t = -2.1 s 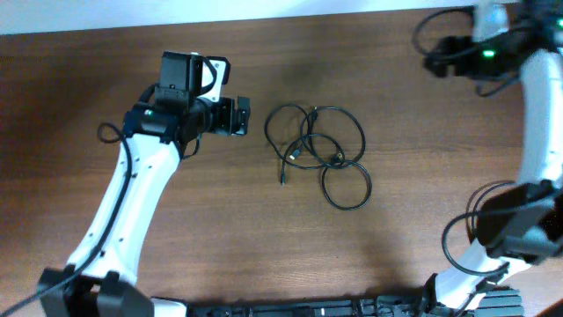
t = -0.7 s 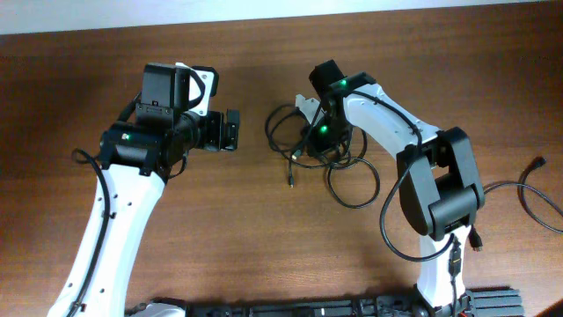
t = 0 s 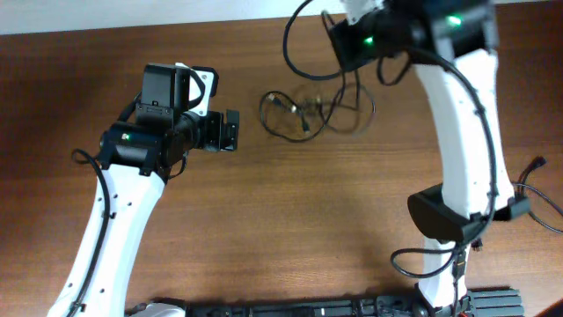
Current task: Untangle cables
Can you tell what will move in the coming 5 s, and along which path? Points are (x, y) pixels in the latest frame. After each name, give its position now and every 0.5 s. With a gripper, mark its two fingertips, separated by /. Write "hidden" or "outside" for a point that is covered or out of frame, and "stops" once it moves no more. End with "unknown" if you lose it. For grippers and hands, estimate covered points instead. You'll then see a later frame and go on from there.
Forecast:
thick black cable: (327, 104) (354, 104) (352, 86) (417, 97) (482, 108) (506, 122) (509, 137) stops
thin black cable: (315, 116) (310, 146) (318, 152) stops
robot's right gripper: (338, 41)/(338, 41) (365, 13)/(365, 13) outside outside outside (561, 54)/(561, 54) (560, 89)/(560, 89) (559, 107)/outside (513, 92)/(545, 120) (393, 90)/(428, 99) (339, 116)/(377, 126)

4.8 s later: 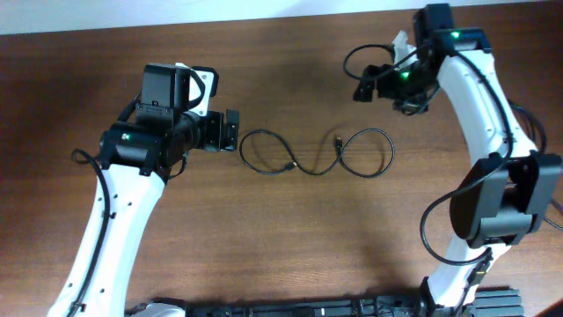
thin black cable: (318, 153) (318, 153) (318, 153) (313, 158) (357, 73) (439, 46) (495, 55) (500, 81) (501, 90) stops
robot's right gripper: (353, 98)/(389, 107) (323, 148)/(360, 158) (318, 158)/(349, 165) (327, 165)/(327, 165) (365, 59)/(365, 59) (485, 22)/(485, 22) (533, 48)/(533, 48) (503, 88)/(505, 90) (495, 98)/(513, 116) (488, 101)/(507, 120) (379, 92)/(404, 98)

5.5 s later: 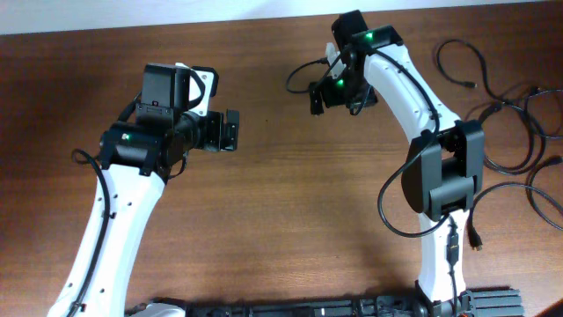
robot's left gripper: (192, 118)/(238, 124) (192, 118)/(238, 124) (187, 119)/(234, 125) (187, 148)/(232, 153) (176, 154)/(220, 159) (172, 168)/(217, 175) (166, 190)/(210, 191) (155, 187)/(202, 186) stops

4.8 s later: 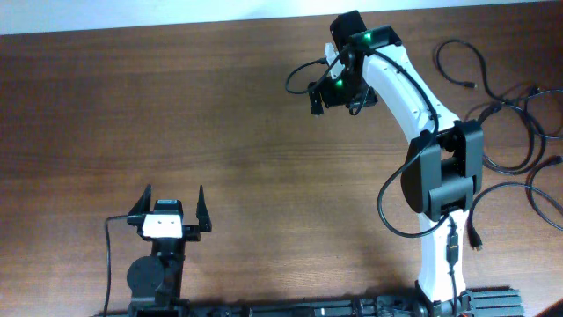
robot's right gripper: (313, 110)/(350, 105) (313, 110)/(350, 105) (320, 110)/(357, 102) (325, 109)/(362, 99) (335, 90)/(375, 83) (368, 110)/(409, 112) (377, 138)/(418, 138) (384, 158)/(425, 156) (386, 165)/(428, 162) (398, 171)/(441, 171) (402, 171)/(448, 170)

